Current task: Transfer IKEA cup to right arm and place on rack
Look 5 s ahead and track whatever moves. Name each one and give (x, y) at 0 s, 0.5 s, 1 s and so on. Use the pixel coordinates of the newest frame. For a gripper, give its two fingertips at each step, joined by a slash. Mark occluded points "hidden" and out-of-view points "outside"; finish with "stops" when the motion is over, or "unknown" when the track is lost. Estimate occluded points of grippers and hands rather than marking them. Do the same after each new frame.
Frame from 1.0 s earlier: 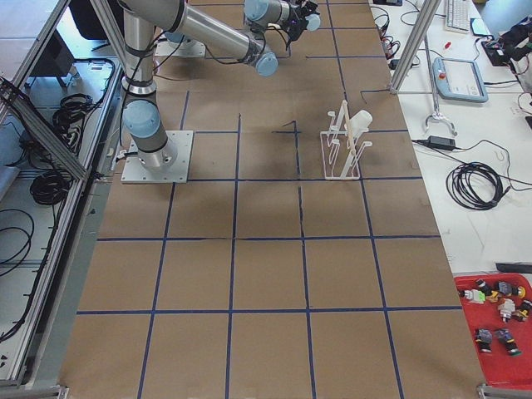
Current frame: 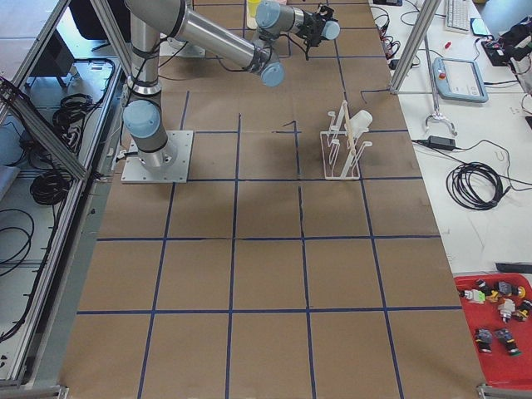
light blue cup: (329, 31) (349, 55) (368, 80) (381, 103) (383, 124) (381, 133) (376, 137) (372, 141) (368, 145) (365, 150) (365, 150)
robot's left gripper: outside/(308, 1) outside/(325, 4) outside/(321, 3) outside stops
robot's right gripper: (337, 23)/(330, 39) (355, 37)/(353, 55) (373, 69)/(376, 84) (390, 102)/(395, 115) (391, 120)/(397, 133) (382, 126)/(387, 139) (378, 128)/(383, 141) (376, 131)/(381, 146) (376, 126)/(382, 144) (378, 111)/(385, 130) (363, 91)/(369, 110)

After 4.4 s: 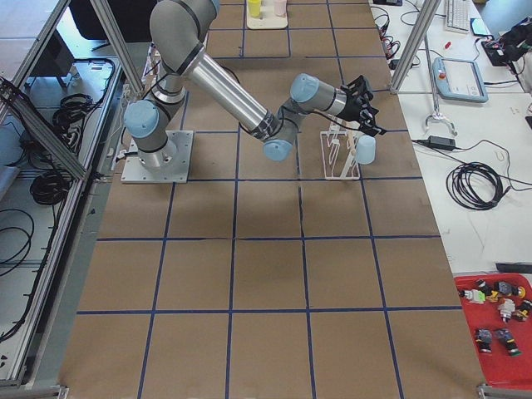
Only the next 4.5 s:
robot's right gripper: (378, 112)/(385, 131) (366, 93)/(372, 112) (332, 81)/(336, 99) (297, 70)/(299, 87) (284, 46)/(287, 62) (280, 50)/(283, 66) (278, 53)/(279, 69) stops

